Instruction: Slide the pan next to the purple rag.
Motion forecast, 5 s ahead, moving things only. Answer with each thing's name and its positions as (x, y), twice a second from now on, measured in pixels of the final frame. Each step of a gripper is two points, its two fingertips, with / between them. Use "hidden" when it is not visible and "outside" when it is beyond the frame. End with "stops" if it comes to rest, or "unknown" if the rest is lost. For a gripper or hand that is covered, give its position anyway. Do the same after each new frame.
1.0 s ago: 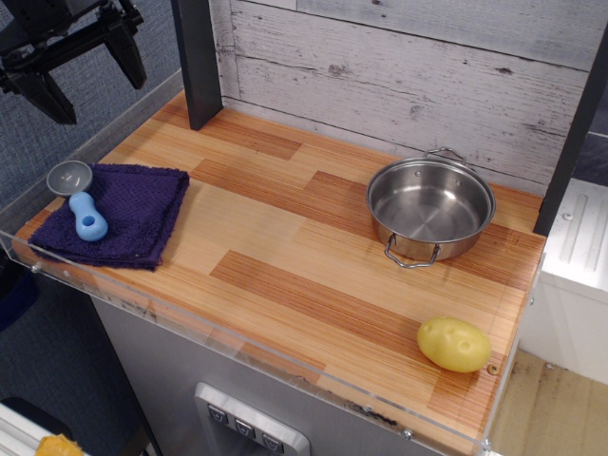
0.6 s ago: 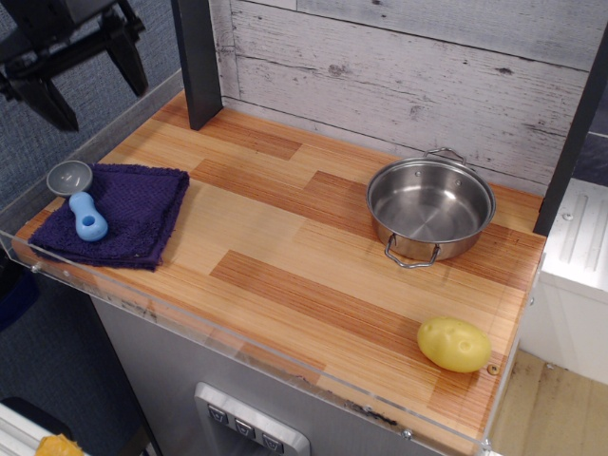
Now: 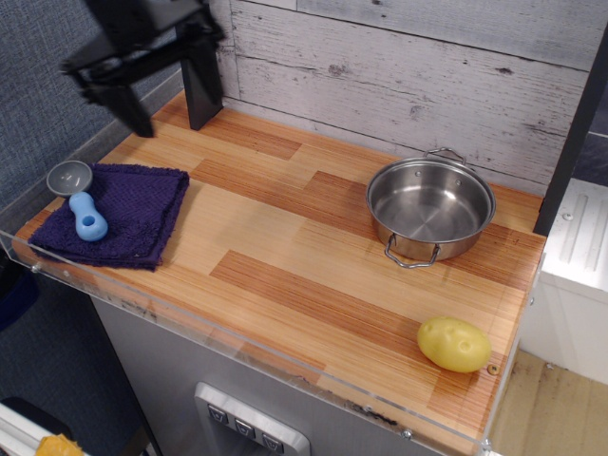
silver pan: (430, 208) (430, 208) (430, 208) (430, 208) (433, 209) (434, 202) (432, 191) (393, 156) (315, 149) (275, 198) (246, 231)
black gripper: (147, 136)/(216, 103) (218, 156)/(289, 130) (295, 183)/(367, 164) (342, 210)/(411, 198) (362, 223)/(413, 216) (367, 217)/(395, 212) (365, 206)/(383, 202) (323, 171)/(337, 167) (244, 165)/(258, 162) (202, 207)/(216, 206) (177, 233)/(191, 235)

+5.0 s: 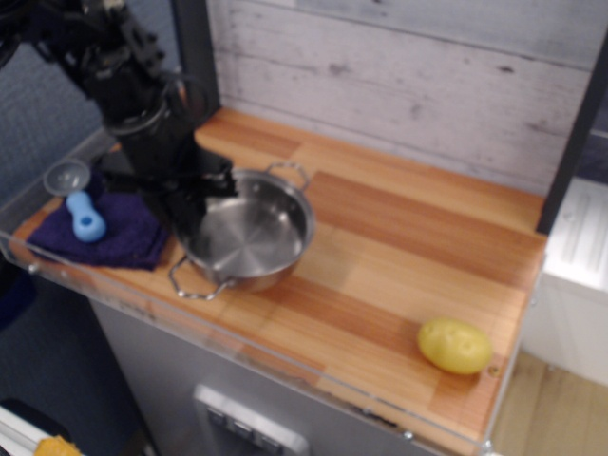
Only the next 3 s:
silver pan: (246, 231) (217, 246) (213, 251) stops
purple rag: (115, 215) (115, 215) (115, 215) (103, 211) stops
grey scoop with blue handle: (79, 199) (79, 199) (79, 199) (67, 192) stops
black gripper: (177, 233)/(191, 235) (152, 249)/(167, 250) (148, 256)/(164, 258) (133, 258)/(182, 257) (126, 256)/(191, 257) (133, 216)/(198, 211) (137, 143)/(203, 137)

